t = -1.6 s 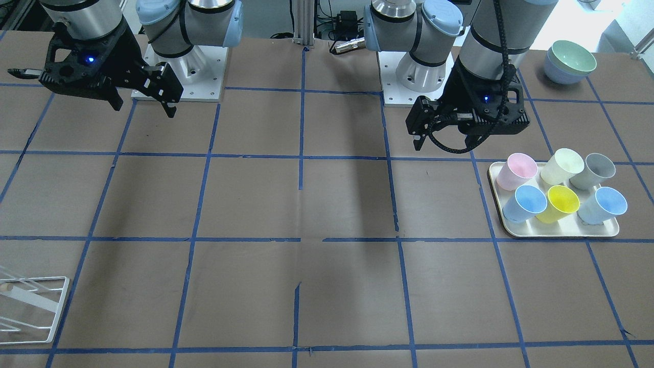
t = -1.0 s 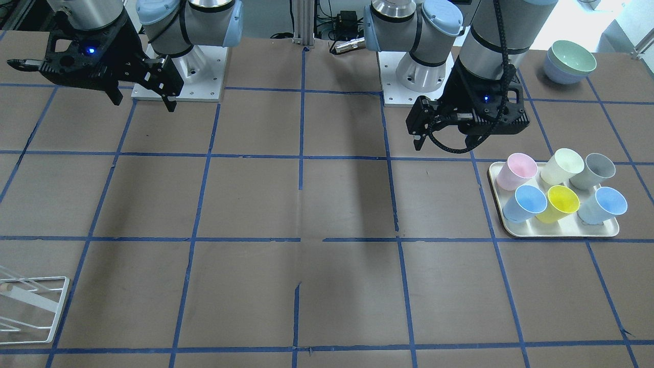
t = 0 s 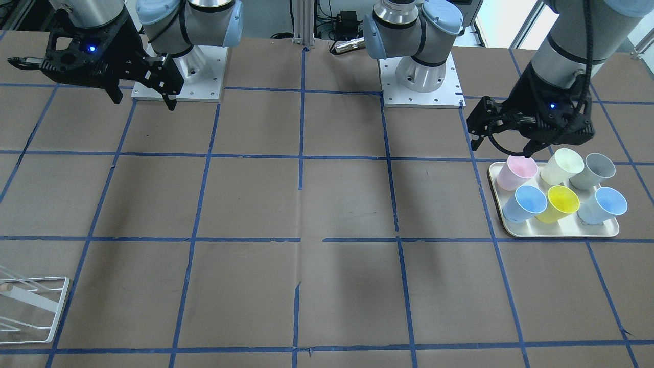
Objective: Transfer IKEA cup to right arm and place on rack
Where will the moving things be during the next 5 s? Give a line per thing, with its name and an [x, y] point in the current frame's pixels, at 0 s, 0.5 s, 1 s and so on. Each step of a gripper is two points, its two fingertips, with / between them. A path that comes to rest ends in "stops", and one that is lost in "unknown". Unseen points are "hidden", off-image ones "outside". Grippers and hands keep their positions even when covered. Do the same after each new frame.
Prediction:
robot's left gripper: [525, 155]/[477, 148] [578, 163]/[534, 150] [601, 173]/[563, 154] [603, 182]/[571, 159] [598, 191]/[570, 167] [595, 184]/[568, 161] [590, 181]/[564, 157] [586, 180]/[561, 157] [576, 176]/[562, 164] [568, 171]/[567, 170] [579, 167]/[578, 166]
robot's right gripper: [175, 107]/[127, 101] [175, 107]/[127, 101] [172, 107]/[124, 101] [171, 107]/[123, 101] [172, 107]/[123, 101] [172, 107]/[124, 101] [176, 106]/[128, 101] [210, 106]/[167, 110] [240, 91]/[203, 107] [239, 79]/[217, 105] [247, 65]/[234, 100]

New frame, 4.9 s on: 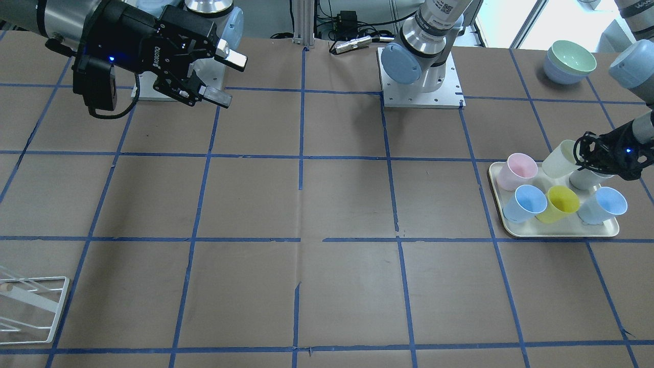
white plastic cup: [561, 159] [525, 148] [489, 136] [454, 124] [400, 97] [347, 70] [316, 53] [307, 48] [301, 44] stops
robot's left gripper: [577, 167]/[576, 167] [580, 159]/[579, 158] [538, 143]/[537, 142] [468, 133]/[468, 133] [411, 117]/[411, 116] [348, 82]/[348, 80] [327, 68]/[327, 67] [315, 60]/[315, 59] stops
robot's right gripper: [246, 67]/[233, 100] [253, 47]/[250, 91] [259, 38]/[262, 87] [271, 36]/[271, 89] [270, 47]/[272, 94] [271, 53]/[274, 93] [268, 49]/[274, 88] [271, 44]/[278, 80] [273, 27]/[281, 65] [282, 29]/[289, 62] [289, 33]/[294, 58]

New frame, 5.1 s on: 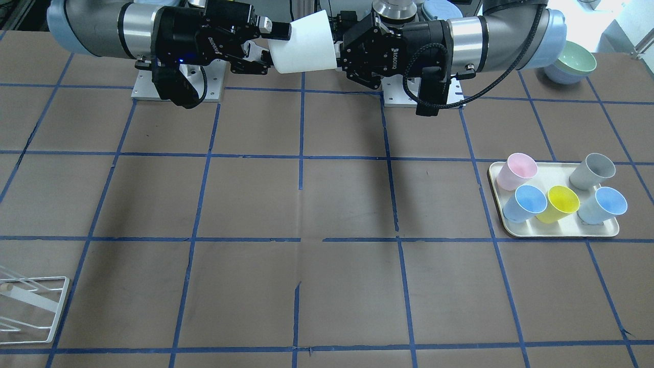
white plastic cup: [302, 43] [296, 41] [289, 40] [241, 63] [179, 95] [132, 124] [85, 148] [50, 170] [32, 195] [14, 219] [8, 232]
robot's left gripper: [315, 61]/[315, 59] [317, 66]/[314, 53] [329, 75]/[321, 36] [336, 80]/[323, 47] [370, 114]/[343, 93] [419, 125]/[378, 116] [460, 139]/[413, 142] [471, 143]/[423, 148] [467, 140]/[418, 140] stops
robot's right gripper: [290, 34]/[295, 58] [287, 32]/[292, 56] [273, 30]/[280, 57] [226, 50]/[237, 76] [169, 82]/[174, 100] [140, 113]/[126, 124] [99, 133]/[74, 137] [61, 161]/[27, 164] [34, 192]/outside [15, 211]/outside [8, 223]/outside

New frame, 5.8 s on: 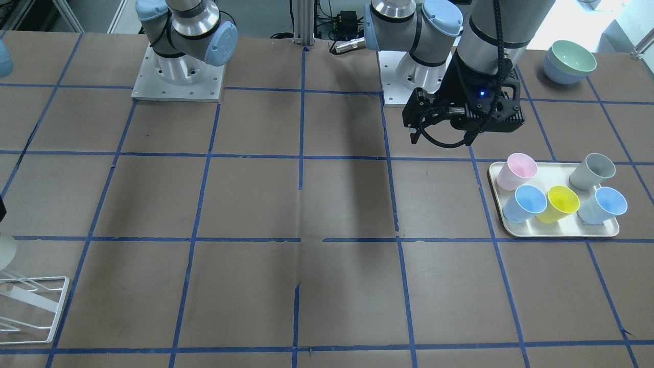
white plastic cup: [1, 250] [5, 255] [8, 260] [11, 262] stops
robot's right gripper: [1, 238]/outside [7, 245]/outside [14, 248]/outside [21, 251]/outside [23, 252]/outside [20, 248]/outside [15, 245]/outside [13, 205]/outside [42, 143]/outside [83, 114]/[36, 106] [144, 107]/[96, 97]

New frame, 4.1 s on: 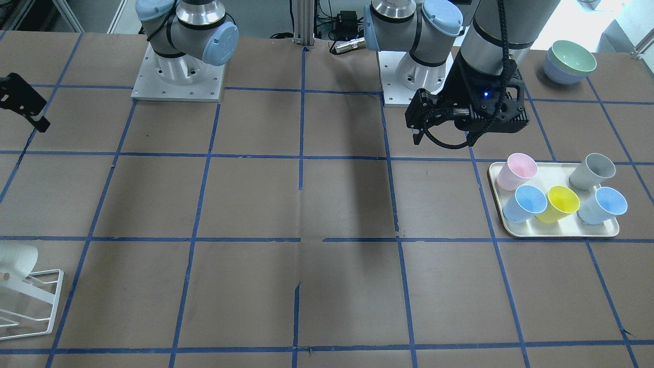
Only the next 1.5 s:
robot's right gripper: [50, 131]/[5, 127] [97, 111]/[49, 102] [155, 106]/[108, 97] [178, 107]/[132, 101]

